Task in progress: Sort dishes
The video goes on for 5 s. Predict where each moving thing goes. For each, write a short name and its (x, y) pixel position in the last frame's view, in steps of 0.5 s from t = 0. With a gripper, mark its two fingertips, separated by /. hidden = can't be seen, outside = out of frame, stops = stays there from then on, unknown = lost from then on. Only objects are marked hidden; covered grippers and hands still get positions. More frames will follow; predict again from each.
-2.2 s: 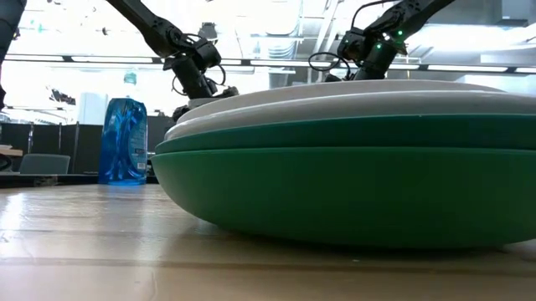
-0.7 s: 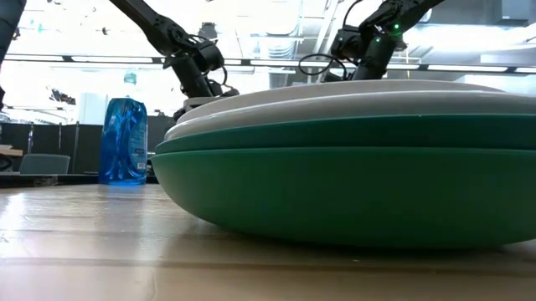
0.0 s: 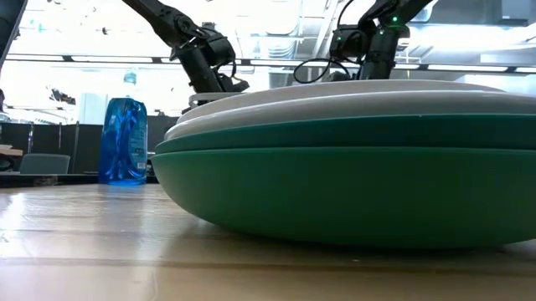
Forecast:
white plate: (352, 131) (352, 131) (352, 131) (352, 131) (352, 131) (352, 131) (352, 131) (355, 131) (366, 129) (355, 134) (365, 134)
left gripper: (226, 135)/(243, 128) (233, 120)/(249, 110) (247, 88)/(258, 78) (259, 68)/(268, 52) (281, 42)/(293, 22) (252, 32)/(275, 8) (217, 41)/(251, 15) (217, 111)/(265, 86) (243, 156)/(307, 138) (247, 156)/(302, 141) (264, 148)/(283, 142)
right gripper: (356, 125)/(376, 127) (361, 114)/(382, 116) (353, 95)/(375, 98) (346, 82)/(365, 86) (358, 78)/(372, 84) (363, 71)/(374, 82) (365, 60)/(374, 76) (374, 39)/(387, 51) (400, 18)/(419, 13) (423, 0)/(441, 12) (424, 0)/(441, 14)

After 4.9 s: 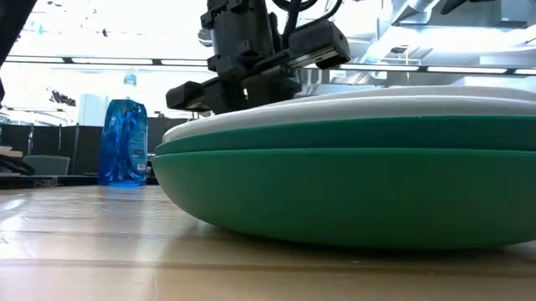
white plate: (370, 134) (348, 113) (348, 2) hidden hidden hidden (331, 0) hidden hidden hidden hidden
white plate: (358, 152) (380, 159) stops
teal plate: (358, 171) (380, 175) stops
green plate: (358, 196) (380, 196) stops
left gripper: (264, 152)/(285, 145) (265, 119)/(277, 114) (265, 33)/(273, 25) outside outside outside outside outside outside outside outside

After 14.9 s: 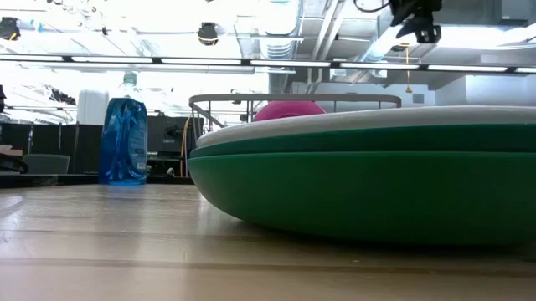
white plate: hidden hidden hidden hidden hidden hidden hidden (293, 0) (281, 0) (269, 0) (264, 0)
right gripper: (390, 26)/(396, 38) (391, 27)/(392, 33) (404, 14)/(406, 19) (409, 6)/(411, 11) (412, 3)/(415, 8) outside outside (387, 21)/(389, 23) outside outside outside

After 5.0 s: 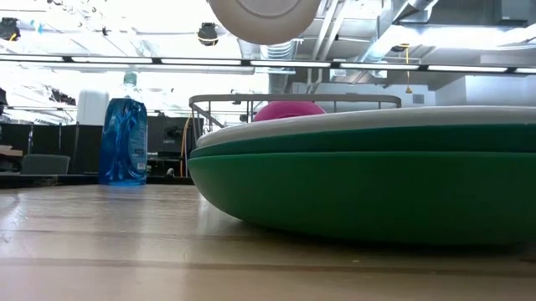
white plate: (264, 0) (285, 9) (294, 44) (295, 45) (296, 63) (301, 71) (307, 75) (305, 88) (302, 101) (300, 111) (300, 117)
left gripper: outside outside (270, 7)/(273, 0) (276, 4)/(279, 0) (279, 18)/(284, 11) (282, 29)/(287, 22) (285, 38)/(290, 31) (282, 52)/(287, 45) (280, 66)/(285, 59) (279, 77)/(284, 71) (280, 84)/(286, 77)

